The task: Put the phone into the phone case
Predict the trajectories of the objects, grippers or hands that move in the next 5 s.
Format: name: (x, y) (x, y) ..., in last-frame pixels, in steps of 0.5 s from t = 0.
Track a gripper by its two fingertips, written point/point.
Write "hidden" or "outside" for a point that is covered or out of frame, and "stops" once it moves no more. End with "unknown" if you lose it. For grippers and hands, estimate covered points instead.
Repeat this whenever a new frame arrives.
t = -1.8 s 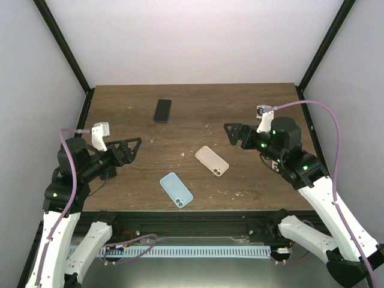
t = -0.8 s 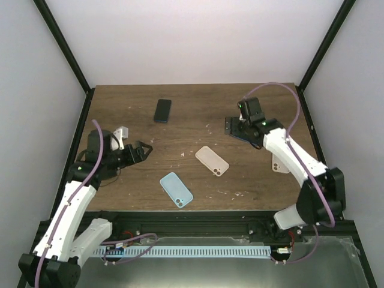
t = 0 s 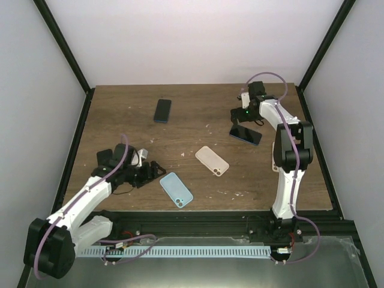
light blue phone case: (176, 190) (176, 190) (176, 190) (186, 191) (191, 192) (191, 192) (183, 188) (170, 180) (166, 177) stops
black phone with blue edges: (245, 134) (245, 134) (245, 134) (240, 142) (237, 146) (238, 146) (239, 147) (238, 147) (237, 149) (232, 153) (230, 154)
robot's left gripper: (154, 179)/(166, 172) (160, 186)/(171, 179) (161, 186)/(172, 179) (178, 176)/(189, 170) (198, 182)/(210, 179) (206, 202)/(219, 201) (187, 197)/(204, 195) (160, 182)/(171, 172) (155, 196)/(161, 182) (175, 161)/(188, 154) (152, 188)/(163, 176)
robot's right gripper: (232, 120)/(251, 117) (233, 124)/(251, 121) (233, 128)/(251, 128) (230, 138)/(248, 139) (225, 144)/(244, 143) (228, 145)/(246, 142) (229, 144)/(245, 143) (228, 144)/(244, 144) (229, 146)/(244, 146) (224, 148)/(239, 147) (220, 155)/(239, 151)

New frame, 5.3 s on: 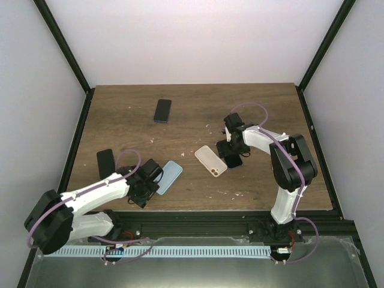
light blue phone case: (166, 178) (166, 178) (166, 178) (166, 178) (166, 178) (173, 173) (173, 173) (173, 173) (174, 172) (183, 177) (190, 184)
black phone with blue edges: (230, 154) (230, 154) (231, 154) (231, 154) (232, 154) (233, 154) (234, 153) (234, 152) (234, 152) (229, 151) (215, 156)
robot's left gripper: (145, 201)/(153, 190) (148, 194)/(157, 185) (148, 192)/(157, 182) (147, 192)/(157, 182) (150, 190)/(156, 184) (164, 177)/(164, 177) (159, 182)/(167, 178) (160, 185)/(164, 182) (162, 184)/(163, 184) (168, 178)/(168, 178) (162, 170)/(177, 169)
robot's right gripper: (220, 155)/(238, 151) (220, 154)/(238, 149) (221, 153)/(239, 149) (222, 154)/(238, 150) (223, 153)/(238, 150) (225, 153)/(240, 150) (224, 150)/(240, 147) (224, 150)/(240, 147) (224, 150)/(240, 147) (220, 149)/(236, 145) (206, 155)/(221, 149)

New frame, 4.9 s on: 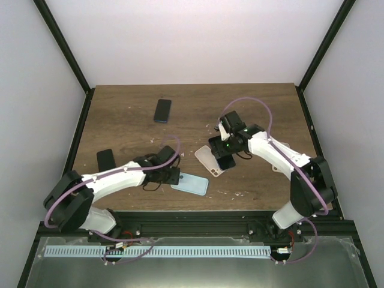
black phone with blue edges: (222, 153) (196, 166) (186, 179) (185, 181) (187, 181) (188, 180) (190, 179) (190, 179) (190, 179) (190, 179) (193, 179)
robot's left gripper: (167, 176)/(179, 177) (148, 162)/(162, 152) (148, 167)/(159, 157) (151, 171)/(160, 163) (161, 174)/(168, 169) (166, 177)/(172, 173) (168, 177)/(174, 173) (170, 175)/(175, 171) (172, 174)/(177, 172) (171, 175)/(176, 173) (179, 177)/(181, 176)
robot's right gripper: (213, 152)/(228, 148) (189, 169)/(199, 156) (180, 184)/(186, 169) (180, 187)/(185, 171) (181, 187)/(186, 172) (182, 186)/(188, 170) (183, 186)/(190, 169) (181, 176)/(196, 164) (203, 179)/(217, 179) (202, 180)/(215, 182) (203, 181)/(212, 183)

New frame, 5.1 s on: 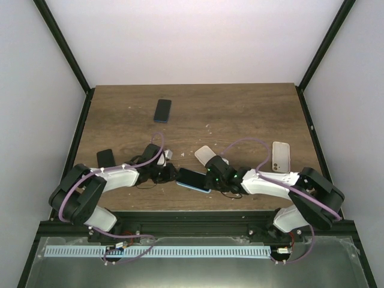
light blue phone case: (195, 181) (196, 181) (195, 181) (194, 181) (194, 181) (193, 182) (192, 183) (185, 186) (181, 188) (178, 189) (177, 188)
black phone with blue edges: (194, 179) (195, 179) (194, 180) (194, 180) (194, 180) (193, 181) (191, 182) (185, 186) (180, 187) (177, 188) (176, 188)
robot's left gripper: (179, 177)/(181, 176) (179, 177)/(183, 176) (176, 177)/(182, 175) (180, 176)/(180, 176) (174, 178)/(179, 176) (173, 187)/(178, 185) (175, 187)/(180, 184) (173, 190)/(178, 187) (173, 191)/(175, 189) (170, 193)/(172, 192) (170, 194)/(171, 193)
robot's right gripper: (204, 181)/(212, 183) (204, 182)/(213, 185) (204, 184)/(214, 187) (204, 185)/(212, 188) (199, 187)/(210, 190) (194, 175)/(207, 172) (190, 181)/(201, 177) (186, 187)/(198, 185) (179, 185)/(190, 186) (177, 183)/(186, 186) (177, 189)/(182, 190)

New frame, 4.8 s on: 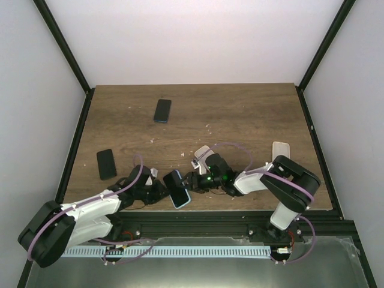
light blue phone case: (177, 189) (176, 187) (181, 173) (182, 169) (181, 173) (182, 179) (182, 183) (182, 186) (183, 182) (183, 180) (182, 176)
black phone with blue edges: (176, 188) (176, 187) (181, 173) (182, 169) (181, 173) (182, 179) (182, 183) (182, 186) (183, 182) (183, 180) (182, 176)
robot's left gripper: (170, 194)/(171, 193) (168, 191)/(171, 189) (161, 163)/(166, 159) (170, 161)/(170, 160) (172, 160)/(172, 160) (175, 166)/(175, 167) (176, 172)/(176, 172) (177, 171)/(177, 171) (177, 169)/(177, 169) (176, 165)/(177, 165) (175, 169)/(176, 169)
robot's right gripper: (177, 185)/(184, 188) (181, 187)/(183, 188) (188, 172)/(189, 172) (191, 173)/(191, 172) (190, 176)/(190, 175) (189, 173)/(189, 170) (183, 165)/(185, 164) (184, 165)/(186, 164) (184, 176)/(187, 175) (186, 177)/(187, 177) (184, 175)/(185, 175)

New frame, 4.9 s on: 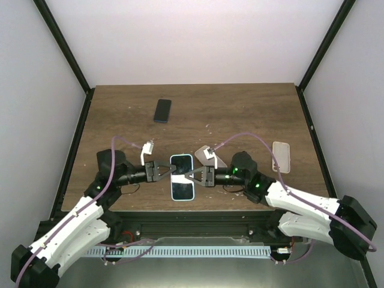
light blue phone case: (182, 178) (179, 168) (176, 164) (174, 167) (176, 170) stops
black phone with blue edges: (182, 178) (179, 168) (175, 164) (174, 167) (176, 170) stops
robot's left gripper: (175, 169)/(176, 168) (171, 170)/(176, 170) (149, 164)/(164, 163) (142, 164)/(159, 163) (139, 165)/(157, 162) (130, 157)/(151, 149) (96, 169)/(111, 153) (93, 165)/(110, 152) (100, 164)/(117, 151) (102, 164)/(118, 151) (96, 167)/(112, 153)
robot's right gripper: (185, 175)/(186, 175) (181, 166)/(182, 166) (179, 158)/(181, 158) (175, 166)/(178, 167) (176, 165)/(186, 168) (179, 153)/(195, 153) (188, 156)/(203, 154) (191, 159)/(206, 157) (193, 158)/(208, 155) (195, 159)/(210, 156) (198, 158)/(214, 155)

